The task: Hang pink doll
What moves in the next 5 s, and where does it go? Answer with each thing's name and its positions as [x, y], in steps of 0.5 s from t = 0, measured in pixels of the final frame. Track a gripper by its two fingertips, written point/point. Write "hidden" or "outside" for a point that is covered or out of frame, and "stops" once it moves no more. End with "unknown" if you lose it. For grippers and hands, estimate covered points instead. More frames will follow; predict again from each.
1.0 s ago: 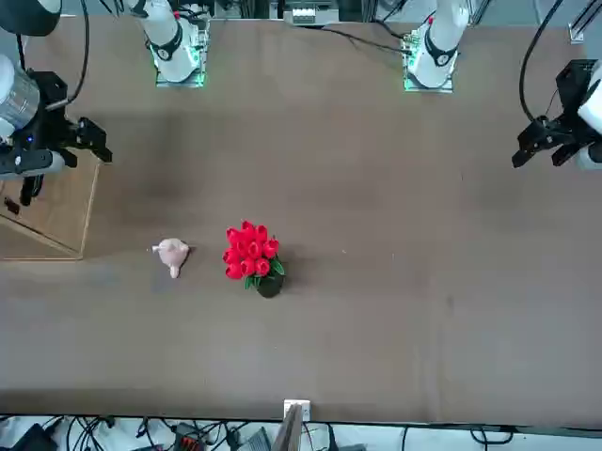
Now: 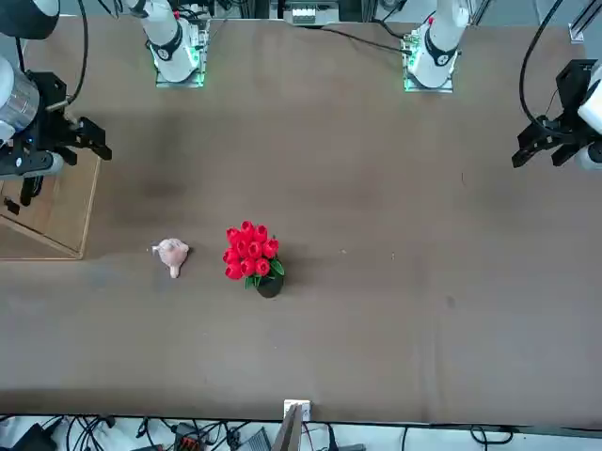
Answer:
pink plush doll: [172, 255] [172, 255] [172, 255] [172, 255] [172, 255] [172, 255] [172, 255] [172, 255] [172, 254] [168, 253] [158, 249]
left gripper: [109, 157]/[73, 163] [126, 173]/[106, 173] [142, 189]/[140, 184] [160, 226]/[171, 216] [164, 251]/[176, 241] [164, 259]/[176, 247] [167, 263]/[180, 250] [171, 267]/[184, 253] [171, 264]/[181, 255] [167, 262]/[177, 253] [140, 253]/[152, 240]

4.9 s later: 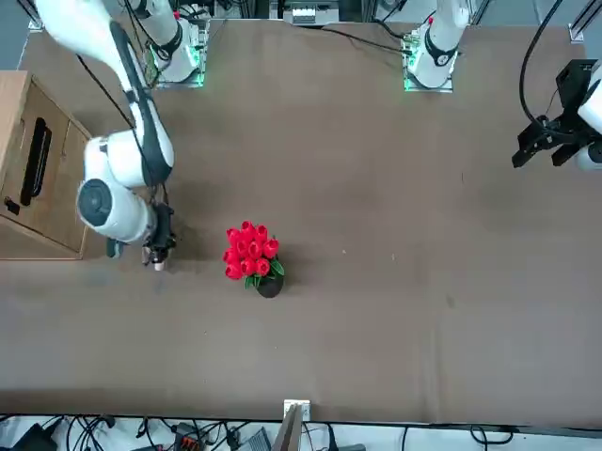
pink plush doll: [158, 249] hidden [55, 215] [55, 215] [55, 216] [55, 217] [56, 218] [52, 225] stops
left gripper: [157, 258]/[168, 246] [90, 238]/[102, 220] [75, 220]/[80, 205] [66, 211]/[68, 199] [66, 213]/[68, 201] [65, 214]/[67, 202] [67, 218]/[69, 204] [62, 227]/[65, 195] [76, 218]/[67, 183] [86, 204]/[66, 182] [92, 190]/[62, 184]

